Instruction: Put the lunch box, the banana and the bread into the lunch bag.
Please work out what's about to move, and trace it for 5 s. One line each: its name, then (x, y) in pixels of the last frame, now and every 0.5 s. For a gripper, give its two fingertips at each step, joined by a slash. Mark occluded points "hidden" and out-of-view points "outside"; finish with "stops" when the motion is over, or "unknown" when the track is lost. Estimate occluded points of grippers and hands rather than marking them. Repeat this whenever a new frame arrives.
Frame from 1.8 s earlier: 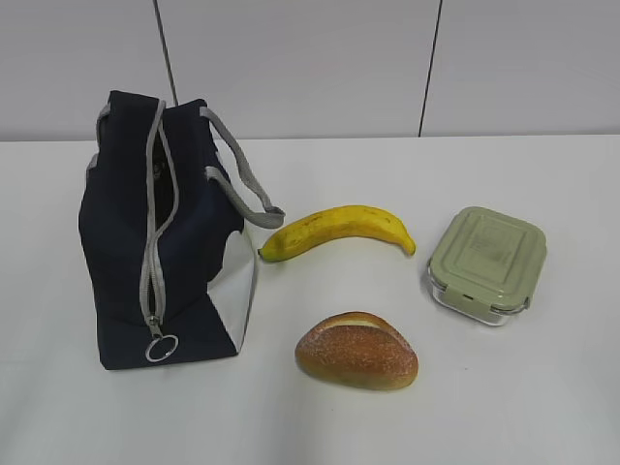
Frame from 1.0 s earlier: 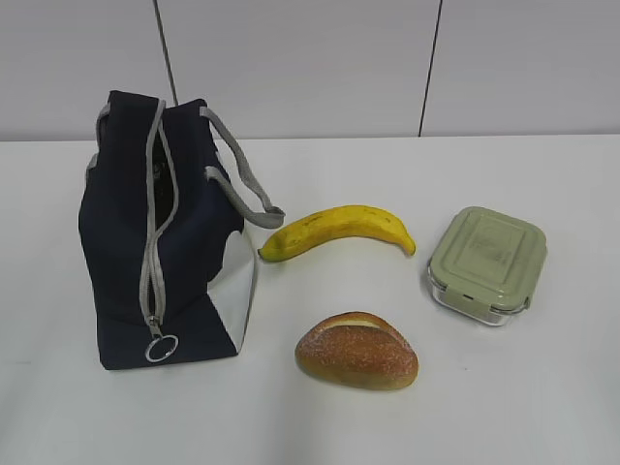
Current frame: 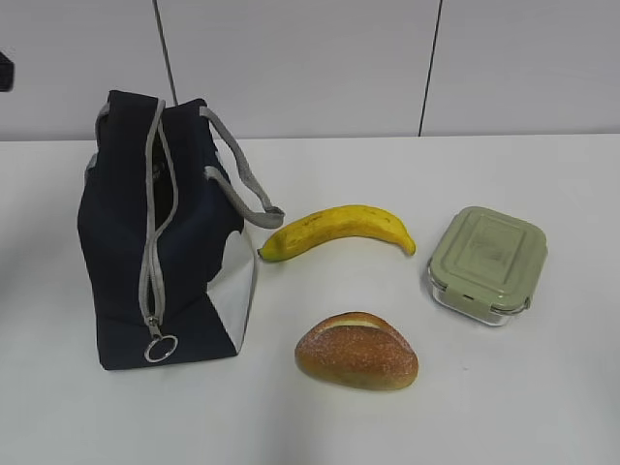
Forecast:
robot's left gripper: outside/(8, 84) (76, 137)/(118, 116) (97, 137)/(126, 123) (115, 135)/(117, 134) (115, 141)/(116, 141) (116, 142)/(116, 141) (116, 143)/(116, 143) (116, 145)/(116, 145) stops
robot's right gripper: outside outside outside outside outside outside outside outside (555, 254)/(612, 277) (528, 247)/(572, 275) (516, 257)/(551, 288)

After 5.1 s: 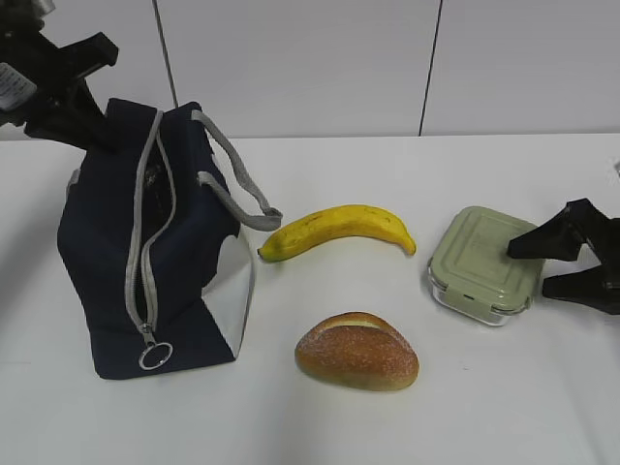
navy lunch bag: (157, 240) (157, 241) (157, 242) (158, 242) (165, 239) (170, 236) (171, 235) (177, 237) stops
green-lidded lunch box: (486, 264) (480, 263) (473, 261) (468, 246) (435, 160) (330, 81) (238, 111) (233, 146) (222, 178) (198, 229) (190, 252)
robot's left gripper: (117, 148)/(118, 148) (117, 150)/(117, 150) (117, 151)/(117, 151) (121, 149)/(121, 149) (133, 138)/(133, 138) (138, 133)/(138, 133) stops
robot's right gripper: (508, 260)/(540, 291) (493, 268)/(518, 296) (490, 267)/(505, 287) (485, 249)/(498, 269) (481, 152)/(494, 176) (343, 48)/(365, 76) (259, 82)/(288, 109) (257, 147)/(289, 163) (234, 156)/(270, 161) (189, 214)/(224, 212) (172, 218)/(222, 215)

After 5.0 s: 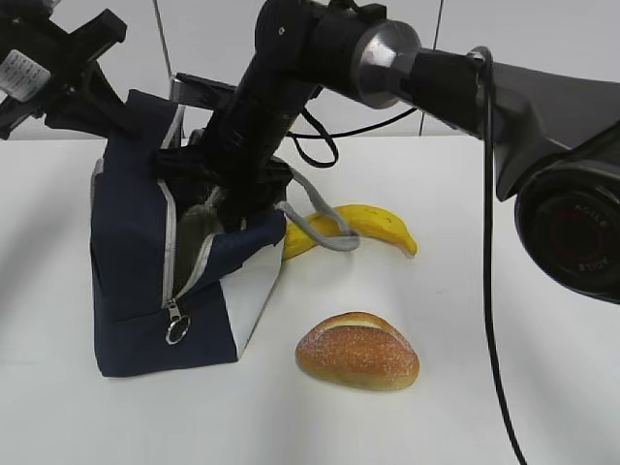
navy lunch bag: (181, 238) (178, 237) (176, 236) (174, 238) (172, 238) (170, 239) (169, 239) (173, 237) (177, 234) (182, 231) (188, 230)
green-lidded lunch box: (190, 252) (186, 256) (184, 260) (182, 261) (180, 262) (178, 262) (177, 262) (181, 261) (184, 260) (188, 260) (193, 260)
yellow banana: (337, 229) (337, 229) (337, 229) (337, 229) (337, 229) (337, 229) (343, 230) (419, 136) (384, 26) (289, 51) (243, 107)
robot's left gripper: (139, 134)/(139, 134) (139, 135)/(139, 135) (139, 136)/(139, 136) (138, 139)/(138, 139) (138, 142)/(138, 142) (135, 144)/(135, 144) (134, 145)/(134, 145) (139, 142)/(139, 141) (146, 136)/(146, 136) (151, 128)/(151, 128) (151, 127)/(151, 127)
robot's right gripper: (169, 221)/(217, 219) (198, 93)/(250, 85) (318, 75)/(366, 57) (376, 159)/(407, 127) (367, 207)/(375, 169) (353, 238)/(358, 201) (363, 236)/(367, 217) (446, 158)/(457, 141) (388, 51)/(408, 49) (294, 82)/(318, 91) (221, 159)/(246, 172)

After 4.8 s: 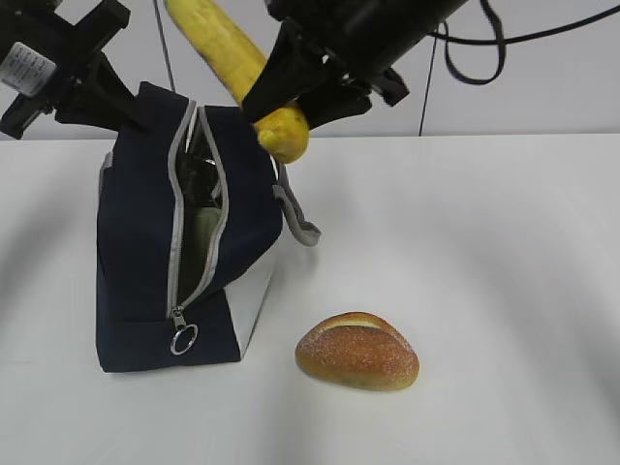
yellow banana: (238, 70) (248, 146) (234, 185) (216, 194) (210, 197) (209, 197) stops
brown bread roll: (356, 352) (356, 352) (356, 352) (356, 352) (356, 352) (356, 352) (356, 352) (356, 352) (356, 352) (382, 341) (360, 234)
robot's right gripper: (249, 119)/(275, 130) (242, 194)/(267, 203) (234, 213)/(262, 213) (202, 209)/(240, 203) (224, 172)/(272, 152) (274, 131)/(320, 103) (348, 249)/(384, 204) (368, 345)/(392, 290) (356, 369)/(375, 317) (374, 354)/(385, 321) (385, 242)/(402, 209)

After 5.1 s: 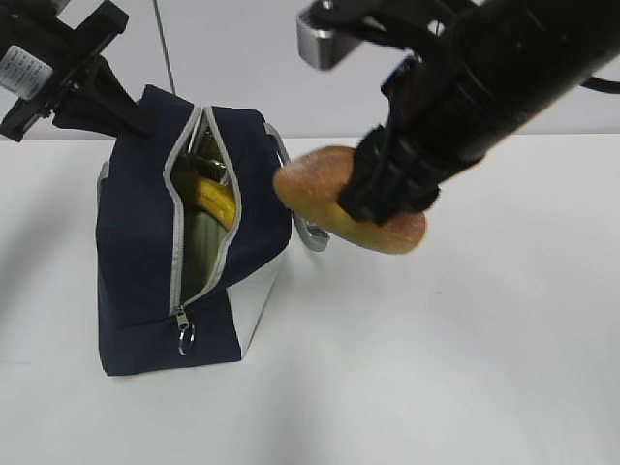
navy lunch bag: (188, 230) (190, 229) (193, 229) (194, 229) (194, 229) (194, 229) (195, 228) (202, 219) (250, 179) (280, 161) (294, 176)
green-lidded lunch box: (194, 260) (195, 260) (196, 260) (197, 260) (197, 260) (197, 260) (198, 259) (205, 253) (251, 223) (280, 208) (296, 221)
yellow banana: (204, 195) (207, 195) (210, 195) (212, 195) (213, 195) (215, 195) (218, 196) (228, 193) (267, 164) (292, 150) (300, 159)
brown bread roll: (350, 200) (296, 204) (242, 209) (217, 219) (212, 233) (207, 246) (206, 251) (211, 246) (252, 217) (279, 204) (296, 206)
robot's left gripper: (151, 134)/(152, 134) (155, 131)/(155, 130) (156, 129)/(156, 129) (156, 130)/(156, 129) (156, 130)/(156, 130) (156, 130)/(156, 130) (156, 130)/(156, 130) (166, 118)/(166, 118) (207, 67)/(207, 67) (231, 76)/(231, 76) (239, 89)/(239, 89)
robot's right gripper: (356, 199)/(376, 169) (229, 169)/(257, 153) (211, 201)/(241, 185) (207, 188)/(253, 160) (286, 144)/(329, 127) (276, 154)/(317, 152) (287, 173)/(293, 173) (295, 154)/(296, 153) (333, 91)/(333, 91) (361, 93)/(362, 93) (359, 91)/(359, 91)

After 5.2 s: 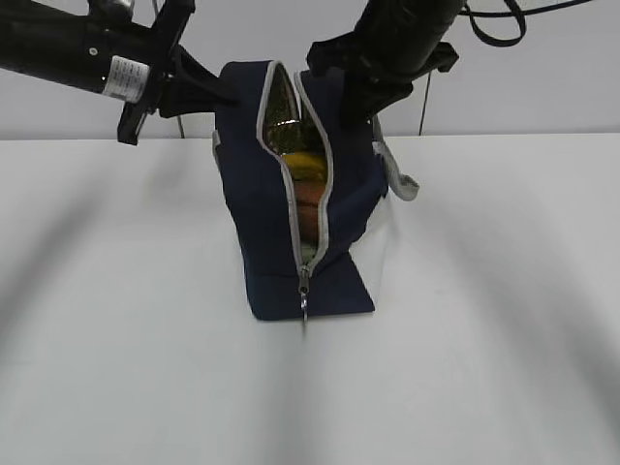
navy lunch bag: (301, 189) (311, 193) (323, 196) stops
green-lidded lunch box: (305, 235) (311, 239) (318, 242) stops
yellow banana: (303, 169) (314, 171) (325, 172) stops
brown bread roll: (307, 206) (317, 207) (327, 204) stops
robot's left gripper: (240, 102)/(240, 102) (239, 106)/(243, 96) (197, 72)/(217, 37) (116, 41)/(152, 23) (96, 77)/(133, 58) (94, 140)/(132, 125) (110, 194)/(146, 181) stops
robot's right gripper: (354, 119)/(354, 119) (363, 119)/(370, 118) (374, 53)/(417, 43) (372, 111)/(416, 79) (397, 158)/(446, 122) (422, 215)/(471, 183) (362, 311)/(399, 277) (317, 327)/(339, 304) (309, 313)/(325, 298) (313, 310)/(330, 297) (321, 301)/(321, 301)

